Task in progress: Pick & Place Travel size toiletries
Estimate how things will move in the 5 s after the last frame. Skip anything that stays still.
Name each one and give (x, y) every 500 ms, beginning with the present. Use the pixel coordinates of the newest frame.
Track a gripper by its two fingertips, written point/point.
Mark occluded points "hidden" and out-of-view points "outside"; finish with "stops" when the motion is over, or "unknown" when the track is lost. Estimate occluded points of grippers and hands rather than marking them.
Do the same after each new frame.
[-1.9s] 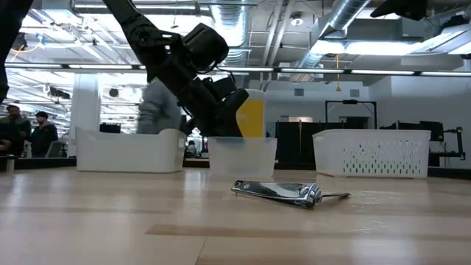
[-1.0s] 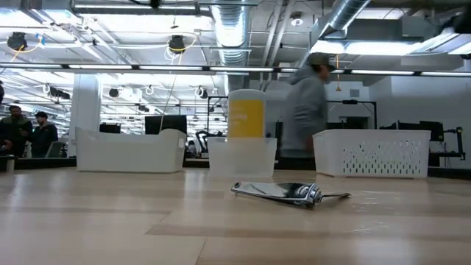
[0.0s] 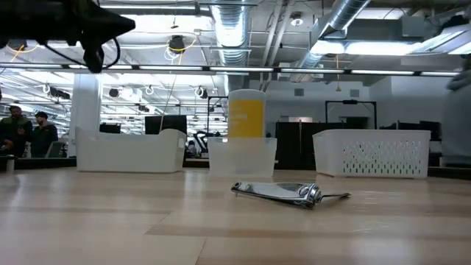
thin metal tweezers: hidden hidden hidden hidden hidden hidden (394, 130) (281, 90) (236, 98) (239, 127) (245, 136)
robot's left gripper: (136, 26)/(136, 26) (127, 51)/(127, 51) (113, 38)/(113, 38) (113, 37)/(113, 37) outside outside (79, 9)/(79, 9) (74, 18)/(74, 18) (77, 20)/(77, 20) (80, 26)/(80, 26) (80, 28)/(80, 28)
robot's right gripper: outside outside outside outside outside outside (434, 142)/(428, 143) (269, 70)/(269, 71) (239, 107)/(240, 108) (251, 127)/(253, 127) (253, 142)/(255, 142)

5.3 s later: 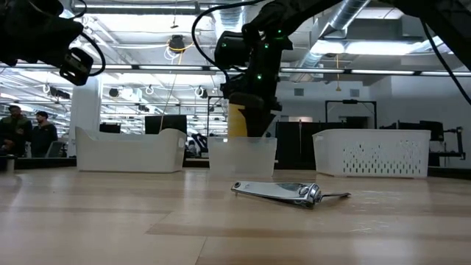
silver nail clipper: (284, 194) (284, 194) (284, 194) (284, 194) (284, 194) (287, 191) (259, 132) (238, 107) (239, 147) (241, 168) (241, 168)
robot's right gripper: (252, 142)/(254, 141) (244, 119)/(251, 120) (254, 47)/(248, 65) (361, 108)/(308, 118) (338, 188)/(297, 181) (323, 214)/(313, 212) (294, 159)/(292, 159) (236, 88)/(237, 88) (240, 133)/(242, 134) (228, 87)/(235, 95) outside

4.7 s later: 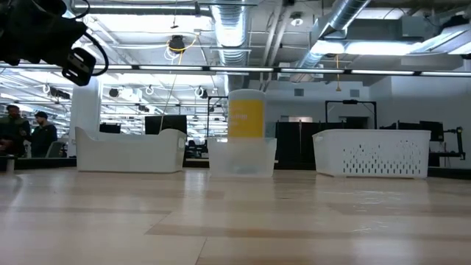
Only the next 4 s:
robot's right gripper: outside/(247, 3) outside (378, 24)/(378, 24) (373, 66)/(373, 66) stops

